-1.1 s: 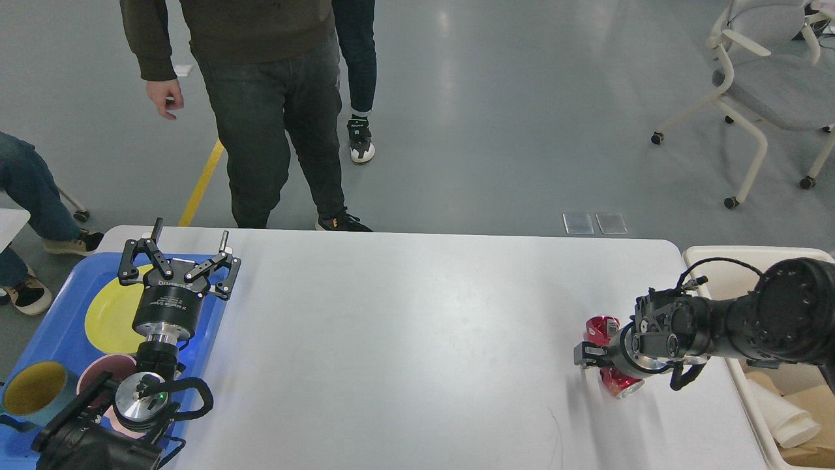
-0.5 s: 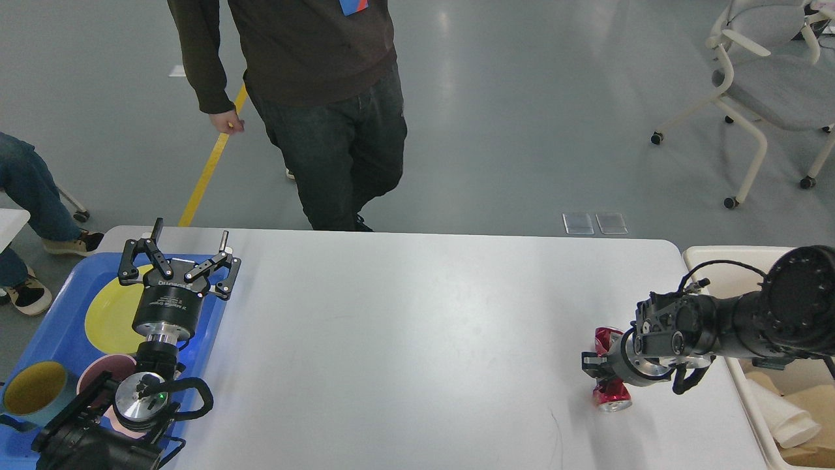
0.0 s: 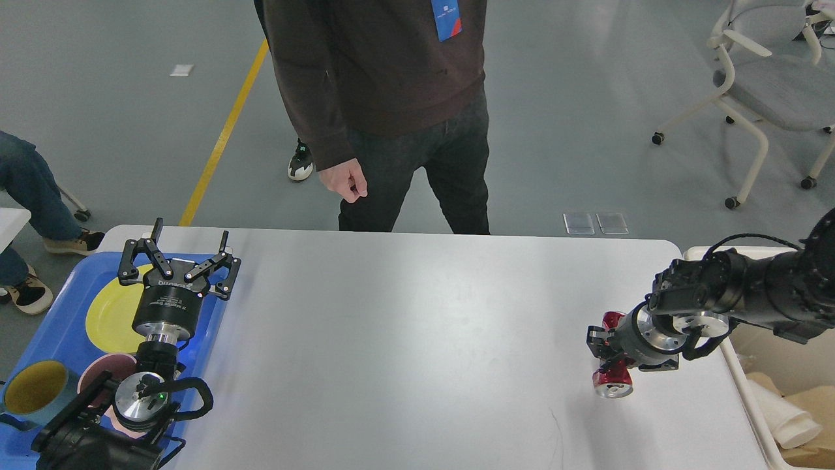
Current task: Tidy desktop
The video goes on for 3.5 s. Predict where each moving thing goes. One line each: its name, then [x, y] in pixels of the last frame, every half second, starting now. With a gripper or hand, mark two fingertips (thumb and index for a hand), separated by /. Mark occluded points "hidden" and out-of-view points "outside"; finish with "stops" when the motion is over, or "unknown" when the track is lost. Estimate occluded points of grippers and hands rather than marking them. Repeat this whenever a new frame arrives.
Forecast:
crushed red soda can: [613, 355] [681, 311] [750, 280] [830, 289] [822, 390] [804, 387] [790, 393] [772, 410]
human hand: [364, 193]/[354, 200] [421, 127]/[412, 127] [533, 202]/[521, 206] [569, 105]/[561, 109] [687, 89]/[678, 92] [735, 73]/[725, 76] outside [789, 145]/[776, 141]
robot's right gripper: [610, 362]/[610, 362] [666, 319]/[666, 319] [723, 287]/[723, 287] [832, 295]/[832, 295] [831, 372]/[831, 372] [802, 385]/[822, 399] [779, 368]/[834, 405] [816, 315]/outside

